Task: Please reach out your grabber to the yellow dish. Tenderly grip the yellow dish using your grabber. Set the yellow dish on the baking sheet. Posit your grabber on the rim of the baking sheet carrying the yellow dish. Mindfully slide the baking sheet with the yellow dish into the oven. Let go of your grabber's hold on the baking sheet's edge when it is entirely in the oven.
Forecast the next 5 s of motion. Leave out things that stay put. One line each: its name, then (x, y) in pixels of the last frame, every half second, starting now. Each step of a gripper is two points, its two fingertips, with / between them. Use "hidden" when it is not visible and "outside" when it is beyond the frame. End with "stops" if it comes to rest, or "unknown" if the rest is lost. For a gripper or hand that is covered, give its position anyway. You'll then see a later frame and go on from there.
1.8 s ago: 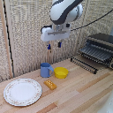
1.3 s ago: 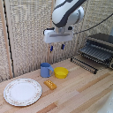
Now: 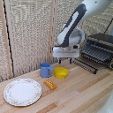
yellow bowl: (61, 73) (61, 73) (61, 71) (60, 70) (60, 69) (63, 58) (66, 46) (75, 37) (84, 35) (89, 38) (93, 43)
gripper: (71, 62)/(61, 63) (71, 69)/(62, 69) (72, 72)/(63, 72) (70, 73)/(65, 73) (68, 70)/(68, 70) (70, 58)/(70, 58) (72, 48)/(72, 48) (82, 39)/(81, 39) (90, 38)/(90, 37) (97, 40)/(96, 40) (101, 45)/(100, 45)

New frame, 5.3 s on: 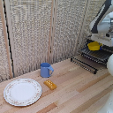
yellow bowl: (94, 46) (95, 49) (95, 50) stops
gripper: (102, 48)/(102, 48) (103, 51)/(103, 51) (103, 51)/(102, 51) (106, 46)/(100, 43) (108, 37)/(99, 34) (111, 34)/(101, 33) (111, 33)/(100, 34) (107, 34)/(96, 36) (107, 37)/(96, 40) (110, 36)/(100, 41) (109, 35)/(100, 41)

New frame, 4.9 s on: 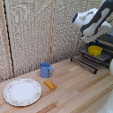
yellow bowl: (95, 50) (95, 50) (95, 50) (95, 50) (95, 50) (95, 50) (96, 50) (96, 50) (97, 50) (97, 49) (98, 49)
gray metal baking sheet: (97, 53) (97, 53) (97, 53) (97, 53) (97, 53) (97, 53) (97, 52) (98, 52) (98, 52) (98, 52) (99, 51)
gripper: (110, 35)/(100, 41) (107, 35)/(98, 41) (95, 35)/(87, 42) (92, 37)/(87, 45) (88, 42)/(85, 50) (85, 47)/(83, 55) (89, 50)/(87, 58) (93, 51)/(90, 59) (94, 54)/(92, 60) (93, 54)/(92, 57) (94, 52)/(93, 55)

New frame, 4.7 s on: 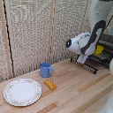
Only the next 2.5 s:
yellow bowl: (97, 49) (98, 49) (99, 49) (100, 48) (102, 47) (104, 47)
gray metal baking sheet: (99, 51) (99, 51) (100, 51) (101, 50) (103, 50) (105, 49)
gripper: (93, 53)/(92, 56) (95, 52)/(94, 55) (96, 52)/(94, 55) (96, 52)/(95, 55) (102, 51)/(101, 54) (103, 50)/(101, 53)

